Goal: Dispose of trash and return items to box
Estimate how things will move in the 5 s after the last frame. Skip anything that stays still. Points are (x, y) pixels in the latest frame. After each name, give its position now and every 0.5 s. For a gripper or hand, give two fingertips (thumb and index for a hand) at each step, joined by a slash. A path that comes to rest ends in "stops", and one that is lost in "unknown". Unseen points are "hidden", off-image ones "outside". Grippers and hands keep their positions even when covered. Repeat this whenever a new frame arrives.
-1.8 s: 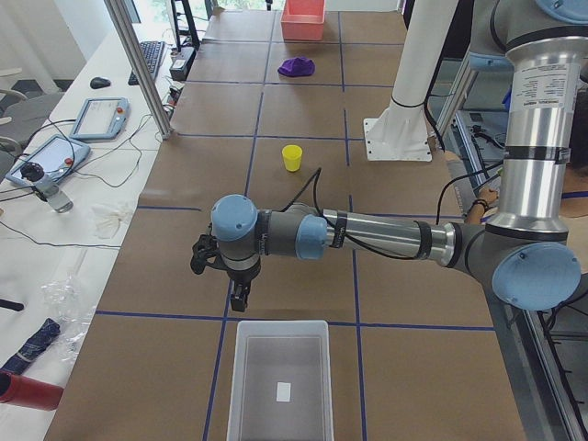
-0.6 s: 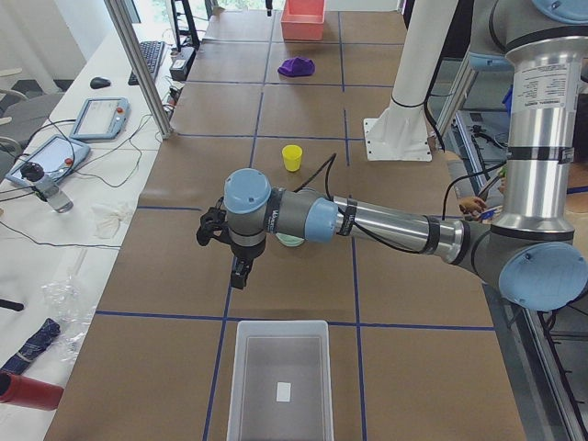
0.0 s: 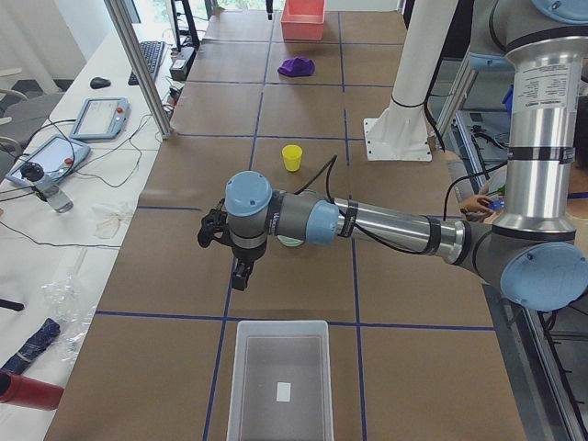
yellow cup: (292, 158) (292, 158) (292, 158) (292, 158) (292, 158) (292, 158) (292, 158) (286, 150) (275, 137) (272, 204) (274, 273)
hand on the left: (490, 208)/(493, 201) outside outside outside (516, 183)/(514, 173) (511, 180)/(511, 169) (520, 185)/(516, 164) (520, 184)/(518, 163) (513, 179)/(518, 166) outside outside
robot's left gripper: (242, 284)/(255, 254) (253, 238)/(264, 212) (280, 186)/(285, 163) (285, 172)/(287, 152) (288, 171)/(290, 152) (292, 173)/(294, 154) (297, 171)/(298, 162) (299, 160)/(299, 159) (279, 144)/(279, 143) (268, 205)/(269, 204) (274, 304)/(275, 302)

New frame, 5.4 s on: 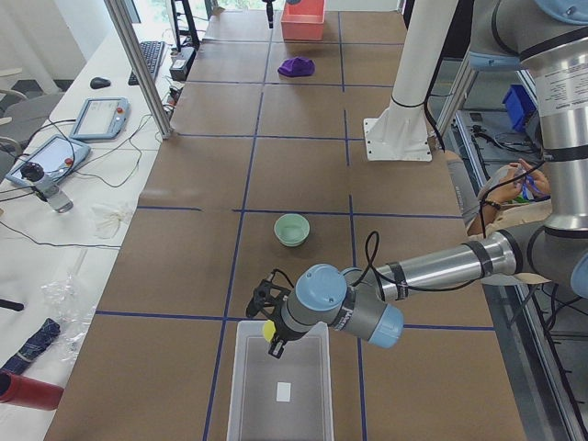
yellow cup: (276, 331) hidden hidden hidden (276, 344) stops
purple cloth: (297, 67) (297, 67) (297, 67) (297, 67) (297, 67) (297, 67) (297, 67) (296, 66) (286, 40) (292, 28) (299, 17)
robot's left gripper: (276, 353)/(277, 352) (270, 360)/(270, 358) (273, 357)/(274, 352) (261, 355)/(266, 331) (245, 328)/(252, 292) (240, 292)/(245, 258) (239, 278)/(244, 245) (247, 263)/(254, 234) (265, 239)/(269, 212) stops
robot's right gripper: (272, 30)/(272, 24) (273, 31)/(272, 24) (272, 32)/(272, 26) (272, 32)/(272, 26) (276, 36)/(277, 31) (285, 57)/(290, 53) (293, 66)/(298, 62) (299, 65)/(300, 64) (289, 31)/(289, 31) outside outside

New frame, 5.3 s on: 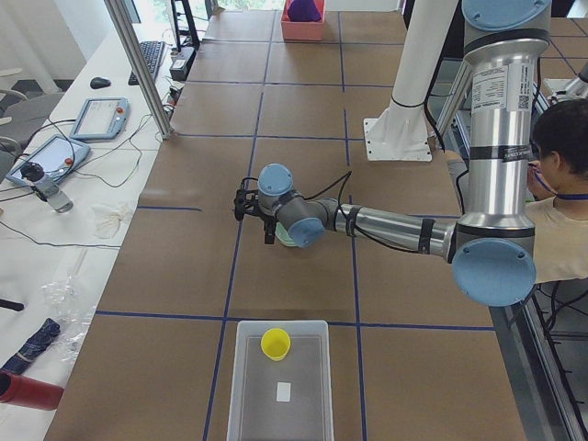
pale green bowl: (291, 230) (291, 230) (291, 230) (291, 230) (291, 230) (292, 226) (277, 286) (261, 346) (258, 387) (268, 408) (276, 423)
hand on the left: outside outside (526, 177)/(533, 168) (524, 178)/(531, 169) (522, 178)/(529, 169) (521, 178)/(526, 169) (519, 181)/(522, 170) stops
robot's left gripper: (268, 239)/(270, 214) (278, 242)/(278, 219) (288, 251)/(288, 228) (294, 254)/(294, 234) (295, 252)/(295, 243) (294, 242)/(294, 242) (281, 261)/(281, 261) (238, 361)/(239, 360) (262, 428)/(262, 426) (274, 429)/(276, 419) (252, 377)/(261, 339)
robot's right gripper: outside (296, 1)/outside (283, 10)/(285, 5) (279, 13)/(282, 9) (280, 14)/(283, 9) stops

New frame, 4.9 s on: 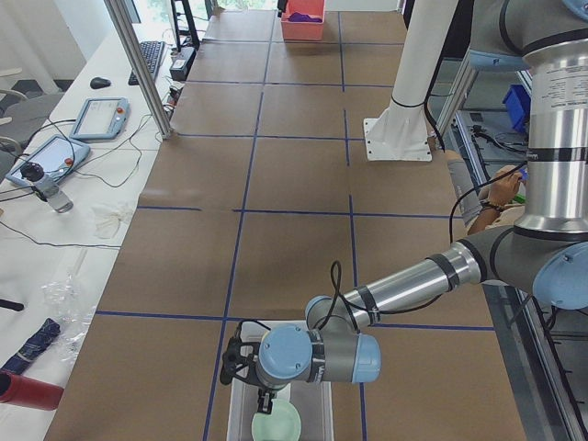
robot's left gripper: (261, 394)/(267, 363) (244, 297)/(253, 266) (255, 238)/(263, 213) (262, 221)/(270, 198) (259, 247)/(271, 223) (246, 276)/(260, 249) (252, 296)/(266, 267) (250, 294)/(264, 265) (246, 288)/(261, 260) (244, 282)/(260, 254) (244, 281)/(258, 252)

